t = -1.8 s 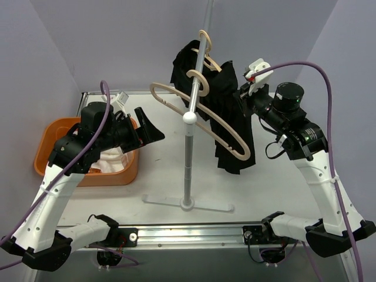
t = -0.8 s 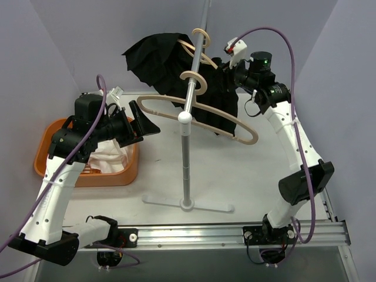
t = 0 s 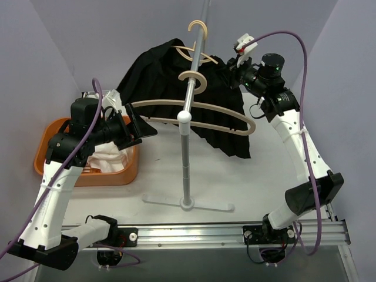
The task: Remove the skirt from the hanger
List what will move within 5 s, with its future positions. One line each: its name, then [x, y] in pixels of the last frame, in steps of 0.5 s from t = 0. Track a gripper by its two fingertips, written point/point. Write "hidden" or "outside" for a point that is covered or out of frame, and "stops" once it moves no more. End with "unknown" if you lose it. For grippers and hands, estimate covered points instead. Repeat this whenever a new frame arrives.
black pleated skirt: [185, 93] [195, 93] [204, 100] [216, 115] [222, 131] [219, 152] [214, 168] [211, 175] [206, 178] [198, 178] [197, 179]
light peach skirt hanger: [193, 58] [200, 55] [206, 59] [213, 74] [218, 95] [216, 122] [207, 145] [203, 155] [198, 158] [188, 161] [187, 162]
robot's left gripper: [142, 139]/[157, 131] [139, 138]/[154, 129] [135, 113]/[152, 103] [127, 99]/[144, 87] [136, 108]/[149, 94] [149, 135]/[160, 122] [175, 147]/[182, 136] [182, 139]/[187, 128] [196, 142]/[202, 133] stops
robot's right gripper: [217, 69]/[219, 68] [225, 65]/[227, 64] [231, 71]/[233, 70] [236, 84]/[238, 83] [242, 101]/[244, 100] [232, 131]/[234, 131] [223, 158]/[224, 158] [222, 171]/[224, 171] [215, 170]/[217, 170] [207, 172]/[208, 171] [205, 173]/[207, 173]

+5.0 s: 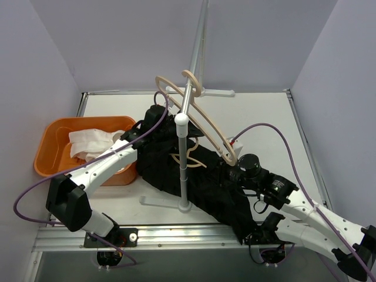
light peach skirt hanger: [187, 162] [186, 161] [184, 159] [184, 159] [183, 159] [182, 155] [181, 146] [178, 145] [179, 151] [181, 156] [186, 159]
beige rounded hanger: [196, 115] [198, 115] [201, 117] [200, 116] [198, 113] [201, 112] [193, 106] [199, 107] [194, 107] [197, 106] [194, 107]
robot's left gripper: [194, 141]/[204, 133] [202, 139]/[202, 138] [197, 135]/[197, 134] [196, 135]/[197, 134] [195, 135]/[196, 134] [193, 135]/[193, 134] [176, 114]/[177, 113] [173, 111]/[174, 110] [179, 117]/[179, 116] [184, 120]/[185, 120] [185, 124]/[188, 120]
robot's right gripper: [205, 173]/[207, 173] [205, 174]/[206, 174] [206, 173]/[216, 169] [207, 170]/[214, 168] [205, 167]/[207, 166] [212, 166]/[212, 166] [222, 170]/[222, 170] [215, 181]/[223, 180] [210, 169]/[218, 166] [197, 166]/[204, 162] [199, 168]/[201, 167]

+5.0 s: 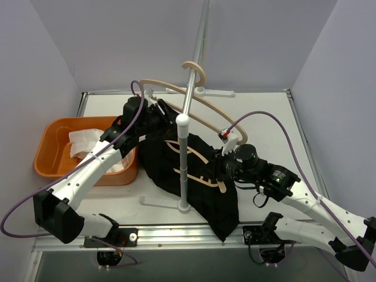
black pleated skirt: [194, 176] [199, 173] [204, 172] [207, 172] [207, 171] [209, 172] [207, 172] [199, 173] [192, 175] [184, 175] [166, 168]
light peach skirt hanger: [186, 159] [200, 160] [211, 161] [217, 160] [220, 159] [227, 156] [245, 149] [250, 126] [227, 92] [218, 82] [204, 86]
beige rounded hanger: [193, 107] [198, 107] [196, 104] [199, 103] [197, 107] [197, 106] [197, 106] [193, 106] [195, 107] [195, 107] [185, 105]
robot's left gripper: [182, 126]/[189, 119] [172, 135]/[184, 124] [167, 153]/[184, 144] [180, 160]/[198, 155] [180, 154]/[191, 151] [178, 150]/[179, 150] [167, 155]/[167, 155] [159, 154]/[160, 154] [149, 159]/[149, 159] [145, 151]/[145, 151] [139, 130]/[139, 130]
robot's right gripper: [200, 168]/[202, 168] [211, 171]/[214, 171] [228, 172]/[231, 172] [229, 171]/[231, 171] [231, 171]/[233, 171] [242, 167]/[244, 168] [261, 156]/[263, 157] [269, 143]/[272, 143] [239, 105]/[242, 104] [232, 92]/[235, 91] [220, 95]/[222, 94]

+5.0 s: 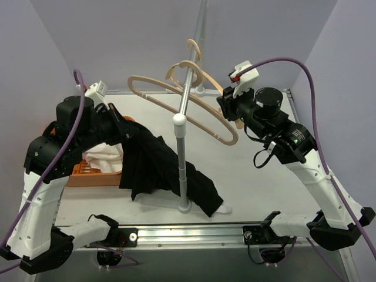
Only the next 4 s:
black pleated skirt: [164, 167] [124, 135] [91, 112] [93, 113] [101, 136] [103, 145] stops
light peach skirt hanger: [203, 87] [202, 85] [194, 79] [206, 83] [194, 81] [205, 78] [191, 77] [198, 78] [190, 81]
beige rounded hanger: [184, 105] [191, 107] [193, 108] [194, 107] [192, 104] stops
robot's left gripper: [138, 128]/[138, 128] [94, 73]/[95, 73] [54, 33]/[54, 33] [42, 30]/[42, 29] [62, 105]/[63, 105] [112, 160]/[112, 160] [97, 163]/[107, 146] [92, 154]/[101, 136] [111, 121]/[126, 107]
robot's right gripper: [219, 96]/[222, 95] [215, 103]/[234, 96] [222, 112]/[246, 109] [228, 123]/[252, 121] [229, 129]/[253, 126] [230, 134]/[254, 132] [234, 138]/[257, 140] [237, 151]/[260, 156] [233, 156]/[255, 161]

